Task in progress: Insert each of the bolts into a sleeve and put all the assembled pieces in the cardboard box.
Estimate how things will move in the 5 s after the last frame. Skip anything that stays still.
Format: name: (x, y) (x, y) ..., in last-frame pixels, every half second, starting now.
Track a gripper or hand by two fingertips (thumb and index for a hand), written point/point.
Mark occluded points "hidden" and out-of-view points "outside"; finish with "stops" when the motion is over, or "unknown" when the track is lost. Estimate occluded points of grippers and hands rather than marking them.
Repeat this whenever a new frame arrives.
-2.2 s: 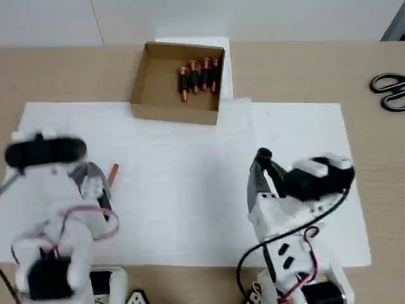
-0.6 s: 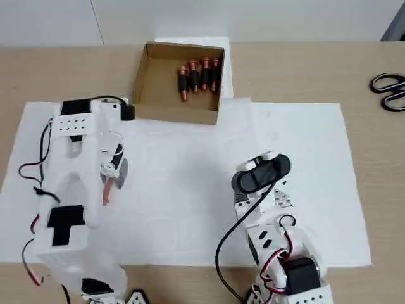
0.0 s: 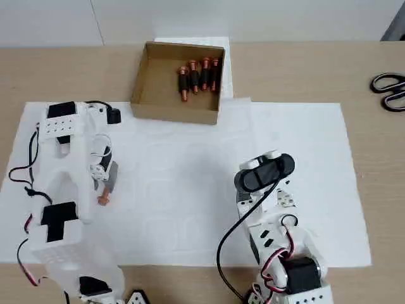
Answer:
copper bolt: (109, 184) (109, 185) (116, 183) (148, 170) (148, 157) (151, 166) stops
left gripper: (96, 189)/(110, 193) (98, 196)/(110, 199) (106, 192)/(115, 196) (134, 173)/(138, 180) (132, 155)/(133, 163) (131, 159)/(133, 167) (130, 145)/(135, 152) (130, 145)/(144, 137) (139, 166)/(156, 149) (141, 174)/(157, 151) (142, 173)/(157, 150)
right gripper: (240, 179)/(252, 178) (240, 179)/(252, 178) (240, 179)/(252, 178) (241, 179)/(253, 177) (245, 176)/(256, 174) (247, 174)/(259, 173) stops

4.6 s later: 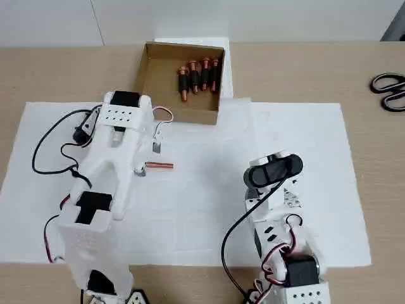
copper bolt: (151, 164) (151, 165) (149, 174) (146, 165) (144, 142) (148, 124) (171, 128) (198, 117) (207, 115) (209, 119) (210, 131)
black sleeve: hidden hidden hidden hidden hidden (247, 150) (230, 137) (218, 141) (216, 142) stops
left gripper: (142, 175)/(157, 153) (142, 173)/(158, 149) (135, 175)/(140, 168) (130, 163)/(137, 158) (135, 140)/(143, 137) (141, 122)/(152, 120) (155, 119)/(172, 120) (187, 104)/(204, 108) (198, 100)/(214, 104) (200, 104)/(216, 107) (201, 118)/(218, 121)
right gripper: (249, 174)/(261, 172) (249, 174)/(261, 172) (249, 174)/(261, 172) (254, 172)/(265, 171) (248, 164)/(261, 162) (240, 154)/(254, 151) (225, 140)/(238, 137) (213, 146)/(225, 139) stops

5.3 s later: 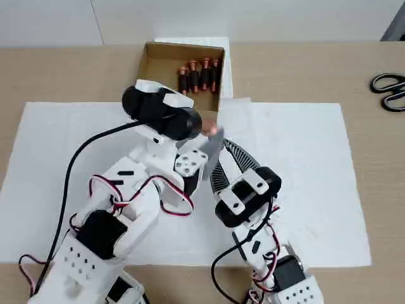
copper bolt: (211, 139) (211, 151) (255, 145) (301, 152) hidden hidden hidden hidden hidden hidden hidden
black sleeve: (216, 144) (210, 150) (254, 142) (302, 146) hidden hidden hidden hidden hidden hidden hidden
left gripper: (204, 128)/(221, 130) (188, 135)/(225, 148) (142, 115)/(149, 119) (111, 114)/(117, 116) (123, 102)/(129, 102) (126, 98)/(132, 98) (125, 100)/(131, 100) (123, 104)/(129, 104) (118, 132)/(123, 133) (111, 167)/(117, 168) (112, 181)/(117, 182)
right gripper: (212, 148)/(224, 140) (216, 146)/(221, 144) (227, 148)/(231, 147) (267, 155)/(272, 154) (309, 189)/(315, 190) (325, 204)/(331, 207) (327, 204)/(333, 208) (325, 200)/(330, 204) (308, 188)/(314, 190) (289, 174)/(294, 174) (277, 195)/(282, 195)

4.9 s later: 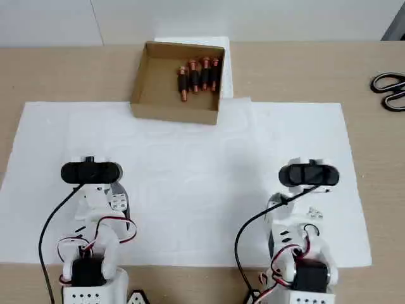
copper bolt: hidden hidden hidden hidden hidden (330, 267) (267, 198) (254, 185) stops
black sleeve: hidden hidden hidden hidden hidden (336, 268) (273, 199) (261, 186) stops
right gripper: (278, 193)/(283, 193) (272, 203)/(278, 203) stops
hand on the right: outside outside outside outside (336, 295)/(332, 281) (346, 276)/(349, 264) (297, 209)/(296, 198) outside outside outside outside

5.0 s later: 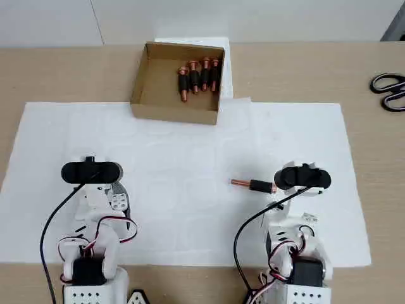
left gripper: (112, 182)/(117, 182) (112, 182)/(117, 182) (98, 160)/(104, 160) (85, 159)/(91, 160) (65, 143)/(72, 142) (87, 129)/(93, 127) stops
right gripper: (272, 203)/(278, 203) (281, 184)/(287, 184) (276, 179)/(283, 181) (258, 158)/(266, 163) (270, 161)/(283, 177) (269, 170)/(277, 189) (249, 170)/(258, 190) (244, 168)/(253, 189) (251, 168)/(256, 191) (254, 170)/(257, 191) (255, 173)/(259, 190)

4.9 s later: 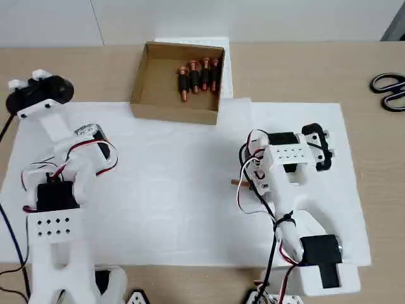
copper bolt: (254, 185) (252, 177) (252, 177) (226, 172) (218, 155) (228, 115) (208, 77) (198, 80) (184, 84) (175, 84) (173, 85)
black sleeve: (261, 186) (258, 175) (258, 175) (229, 168) (218, 148) (227, 109) (207, 74) (197, 77) (183, 80) (174, 79) (170, 79)
copper bolt with black sleeve: (184, 84) (184, 84) (184, 84) (184, 84) (184, 84) (184, 84) (184, 84) (183, 84) (182, 85) (161, 91) (152, 93)
left gripper: (85, 126)/(92, 125) (85, 126)/(92, 125) (85, 126)/(92, 125) (91, 126)/(97, 125) (98, 121)/(104, 120) (106, 111)/(112, 110) (106, 109)/(113, 109) (106, 108)/(113, 108) (106, 108)/(113, 108) (106, 108)/(113, 108) (107, 119)/(113, 119)
right gripper: (255, 174)/(259, 193) (256, 170)/(258, 182) (256, 170)/(258, 182) (224, 167)/(233, 172) (212, 150)/(225, 151) (221, 113)/(234, 112) (202, 77)/(213, 75) (192, 79)/(203, 77) (179, 84)/(190, 80) (178, 79)/(194, 72) (188, 87)/(205, 80)

